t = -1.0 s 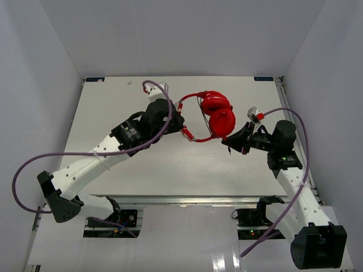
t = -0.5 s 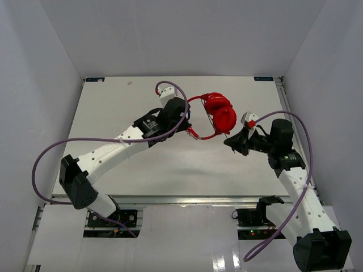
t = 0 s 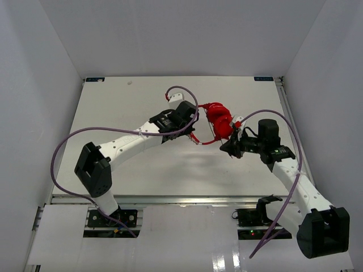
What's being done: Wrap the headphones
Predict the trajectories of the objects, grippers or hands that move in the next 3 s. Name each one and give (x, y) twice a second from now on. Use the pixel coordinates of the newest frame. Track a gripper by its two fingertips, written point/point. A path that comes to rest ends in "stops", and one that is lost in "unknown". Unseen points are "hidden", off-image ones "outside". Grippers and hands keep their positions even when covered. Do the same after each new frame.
red headphones with black cable: (211, 123) (207, 133) (205, 136) (200, 135) (199, 139) stops
robot's left gripper: (187, 127)/(187, 127) (187, 136)/(187, 136) (188, 139)/(189, 139) (179, 135)/(179, 135) (175, 140)/(182, 140) (170, 128)/(188, 129) (155, 146)/(169, 155)
robot's right gripper: (220, 147)/(220, 147) (217, 152)/(217, 152) (217, 153)/(217, 153) (210, 150)/(211, 149) (208, 152)/(211, 148) (223, 145)/(235, 131) (238, 143)/(254, 134)

